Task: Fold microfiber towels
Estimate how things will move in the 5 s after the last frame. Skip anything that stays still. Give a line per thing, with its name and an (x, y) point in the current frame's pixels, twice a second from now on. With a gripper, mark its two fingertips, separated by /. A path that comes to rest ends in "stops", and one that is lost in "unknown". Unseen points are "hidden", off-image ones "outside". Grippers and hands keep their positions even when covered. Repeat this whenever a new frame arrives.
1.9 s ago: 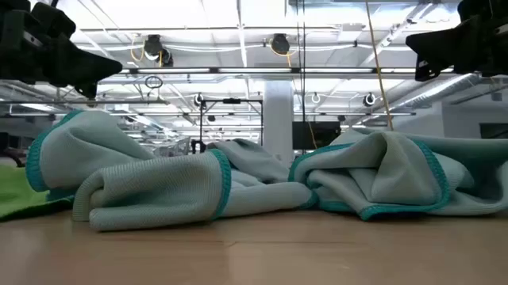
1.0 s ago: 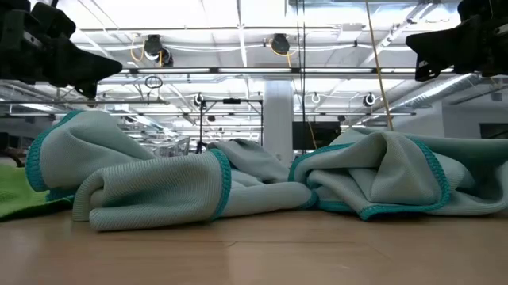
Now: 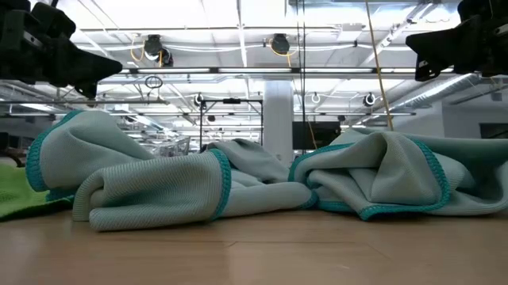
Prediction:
robot's right gripper: (408, 48)/(408, 48) (408, 48)/(408, 48) (408, 48)/(408, 48) (408, 48)/(408, 48) (408, 48)/(408, 48) (408, 48)/(408, 48) (384, 81)/(384, 81) (355, 104)/(355, 104) (309, 142)/(312, 143) (297, 175)/(301, 173) (301, 173)/(305, 169)

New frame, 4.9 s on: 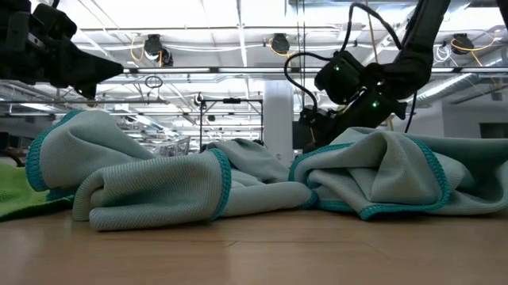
green microfiber towel: hidden hidden hidden hidden (307, 153) (303, 140) (302, 137) (302, 136) (302, 141) (300, 147) (299, 149)
robot's left gripper: (124, 72)/(123, 71) (124, 72)/(123, 71) (124, 73)/(123, 71) (124, 73)/(123, 71) (128, 64)/(127, 63) (149, 60)/(147, 54) (229, 70)/(230, 58) (299, 87)/(307, 86) (303, 99)/(304, 100) (295, 117)/(295, 118) (293, 121)/(293, 122)
robot's right gripper: (300, 174)/(304, 171) (302, 175)/(306, 172) (301, 186)/(305, 183) (301, 166)/(301, 166) (304, 113)/(304, 113) (301, 88)/(301, 88) (306, 81)/(306, 81) (309, 77)/(309, 77) (307, 79)/(307, 79) (281, 110)/(282, 112) (257, 114)/(254, 117)

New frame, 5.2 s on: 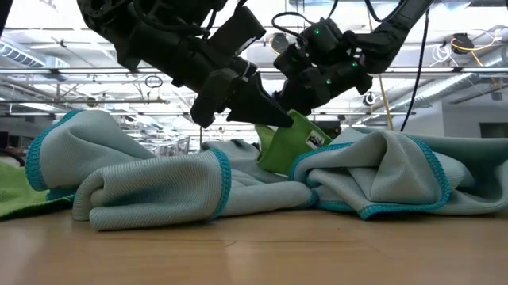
green microfiber towel: (298, 150) (298, 147) (298, 124) (304, 105) (307, 106) (311, 94) (319, 84) (310, 128) (304, 151) (300, 149) (296, 153)
robot's left gripper: (292, 122)/(292, 123) (287, 125)/(287, 126) (253, 67)/(253, 67) (230, 28)/(229, 29) (220, 33)/(220, 33) outside (222, 27)/(222, 28) (227, 97)/(227, 97) (234, 110)/(234, 110) (230, 107)/(230, 107) (226, 110)/(226, 110)
robot's right gripper: (258, 116)/(254, 119) (262, 116)/(262, 116) (313, 59)/(313, 59) (342, 17)/(342, 17) (366, 30)/(366, 30) (359, 8)/(359, 8) outside (368, 49)/(368, 49) (368, 96)/(368, 96) (358, 85)/(358, 85) (360, 106)/(365, 105)

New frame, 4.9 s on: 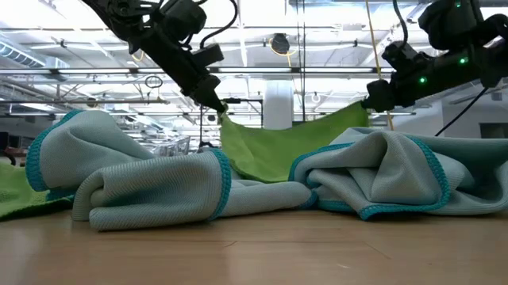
green microfiber towel: (296, 150) (294, 171) stops
robot's left gripper: (226, 110)/(226, 110) (225, 113)/(226, 114) (232, 110)/(234, 110) (266, 137)/(269, 137) (260, 157)/(262, 158) (247, 171)/(248, 172) (265, 154)/(267, 155) (288, 136)/(289, 137) (288, 161)/(288, 161) (266, 188)/(266, 189) (267, 187)/(267, 188)
robot's right gripper: (361, 105)/(366, 104) (362, 130)/(372, 131) (390, 161)/(389, 162) (395, 165)/(389, 158) (384, 171)/(381, 161) (384, 155)/(387, 151) (366, 141)/(366, 139) (364, 166)/(365, 160) (372, 182)/(373, 180) (386, 162)/(386, 162) (389, 154)/(399, 153)

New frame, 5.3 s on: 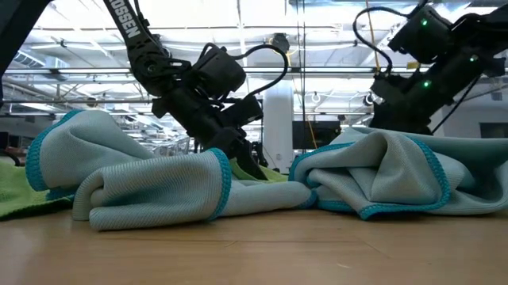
green microfiber towel: (295, 174) (295, 174) (295, 174) (295, 174) (295, 174) (295, 174) (295, 174) (295, 174) (295, 174) (254, 152) (251, 151)
robot's left gripper: (269, 186)/(269, 187) (269, 185)/(269, 186) (268, 187)/(268, 188) (268, 187)/(268, 188) (268, 187)/(268, 188) (268, 187)/(268, 188) (268, 186)/(268, 187) (268, 187)/(268, 188) (267, 179)/(267, 179) (261, 130)/(261, 128) (254, 142)/(256, 134)
robot's right gripper: (361, 145)/(371, 152) (408, 181)/(413, 181) (419, 176)/(424, 174) (403, 171)/(405, 171) (412, 174)/(412, 174) (408, 166)/(409, 166) (394, 176)/(394, 176) (428, 180)/(428, 180) (421, 165)/(421, 165) (351, 123)/(351, 124) (339, 149)/(345, 151)

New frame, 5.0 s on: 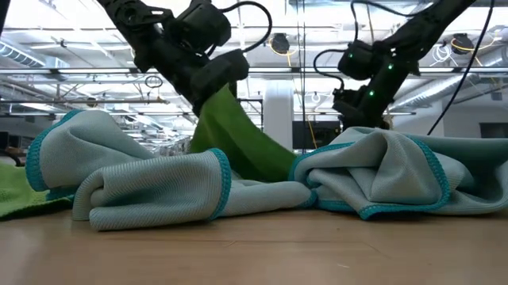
green microfiber towel: (251, 151) (262, 174) stops
robot's left gripper: (254, 142)/(256, 134) (247, 131)/(256, 125) (221, 121)/(231, 117) (215, 129)/(224, 127) (210, 132)/(218, 131) (198, 136)/(207, 135) (177, 137)/(190, 137) (167, 142)/(186, 141) (173, 152)/(194, 147) (177, 165)/(198, 161) (181, 168)/(201, 164)
robot's right gripper: (339, 149)/(345, 151) (318, 138)/(324, 144) (315, 135)/(322, 137) (309, 159)/(319, 162) (308, 170)/(316, 172) (311, 172)/(312, 172) (315, 171)/(315, 171) stops

